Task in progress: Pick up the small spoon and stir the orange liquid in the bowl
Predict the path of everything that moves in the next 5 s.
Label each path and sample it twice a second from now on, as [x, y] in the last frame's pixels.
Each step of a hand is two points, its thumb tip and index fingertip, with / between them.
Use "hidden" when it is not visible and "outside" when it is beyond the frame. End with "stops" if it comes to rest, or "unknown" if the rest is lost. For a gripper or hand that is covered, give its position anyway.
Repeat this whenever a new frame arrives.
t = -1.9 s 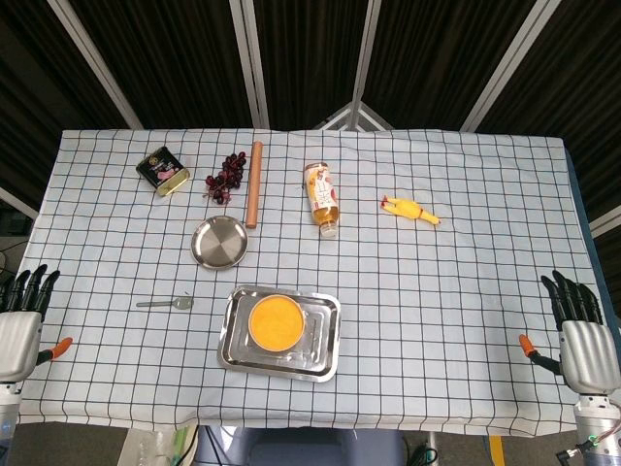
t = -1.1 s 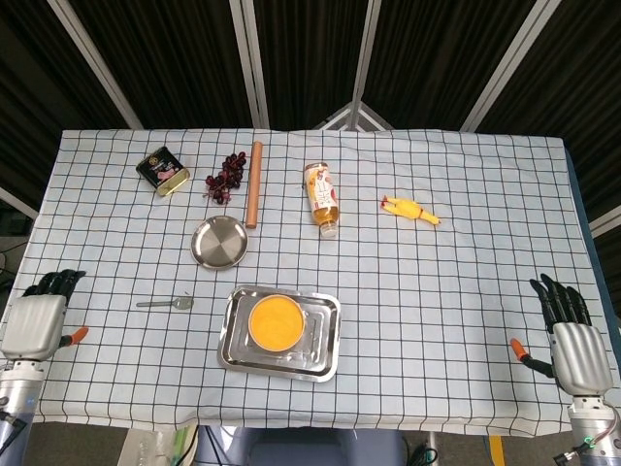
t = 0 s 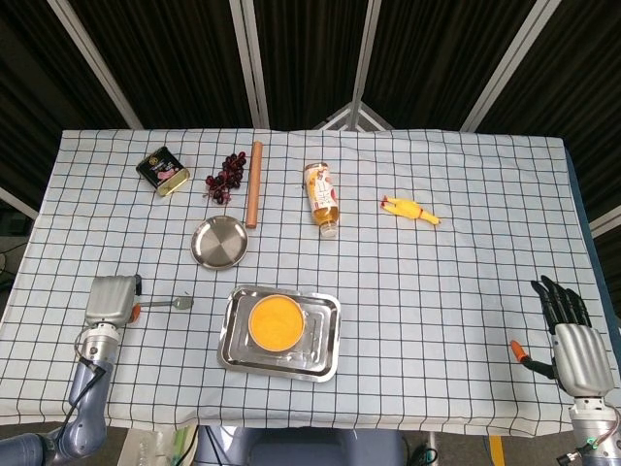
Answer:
small clear plastic spoon: [167, 303] [167, 303] [167, 303] [166, 302] [166, 303] [168, 294] [193, 286] [250, 299] [256, 309] stops
left robot hand: [138, 307]/[139, 293] [148, 307]/[150, 296] [151, 307]/[152, 298] [151, 307]/[152, 298] [151, 306]/[152, 298] [151, 296]/[152, 288] [173, 285]/[176, 277] [233, 296]/[237, 288] [239, 306]/[242, 298] [243, 311]/[248, 300] [227, 307]/[236, 286]

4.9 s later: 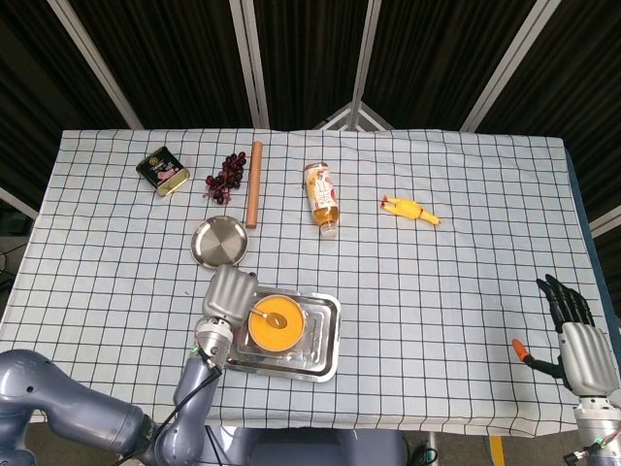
left robot hand: [241, 307]/[249, 290] [175, 306]/[182, 268] [174, 300]/[182, 267] [205, 299]/[212, 275] [234, 305]/[242, 289] [240, 308]/[248, 297] [242, 308]/[246, 300] stops

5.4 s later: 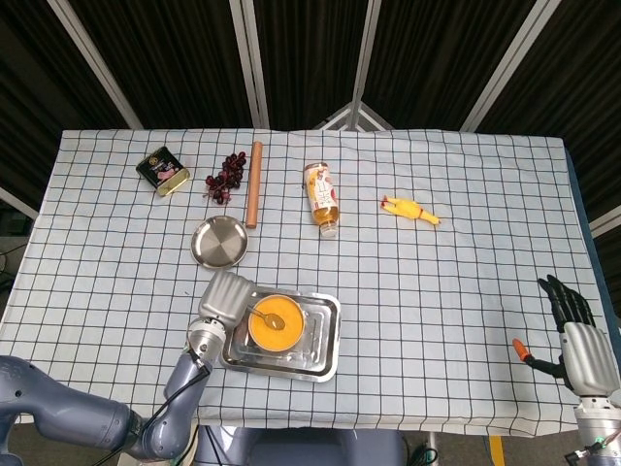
small clear plastic spoon: [258, 313] [255, 309] [256, 303] [265, 300] hidden hidden hidden hidden hidden hidden hidden
left robot hand: [240, 306]/[244, 299] [240, 301]/[245, 293] [244, 295]/[251, 288] [255, 291]/[265, 286] [255, 288]/[266, 284] [258, 291]/[269, 287] [266, 297]/[277, 294] [261, 291]/[272, 288] [254, 284]/[268, 282] [259, 288]/[272, 288] [263, 293]/[275, 292]

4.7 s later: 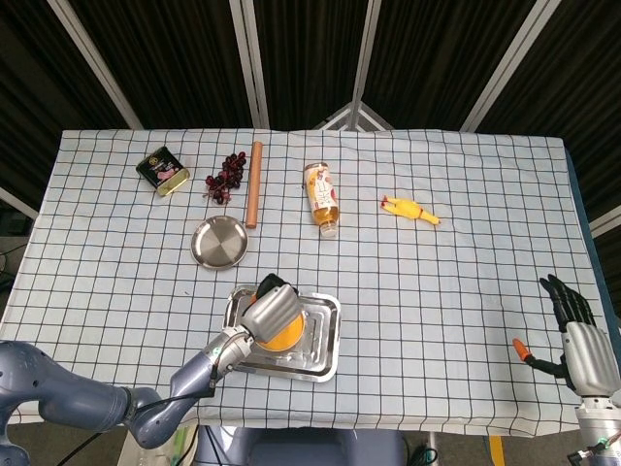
left robot hand: [263, 292]/[276, 292] [263, 293]/[275, 292] [259, 287]/[270, 290] [269, 292]/[276, 297] [277, 307]/[283, 310] [264, 295]/[272, 298] [263, 292]/[272, 295] [272, 300]/[280, 303] [267, 295]/[275, 298] [265, 287]/[273, 290] [272, 295]/[278, 300]

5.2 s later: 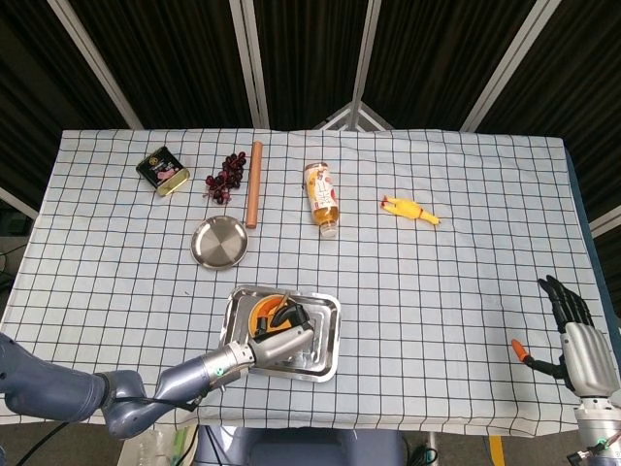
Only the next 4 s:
small clear plastic spoon: [277, 313] [273, 312] [272, 310] [241, 279] [202, 253] [186, 244] [196, 242] [204, 244] [204, 244]
left robot hand: [278, 302]/[282, 309] [276, 295]/[279, 304] [273, 293]/[278, 301] [229, 266]/[236, 266] [184, 245]/[191, 238] [169, 240]/[175, 233] [174, 240]/[179, 227] [171, 244]/[175, 217] [135, 289]/[146, 228]

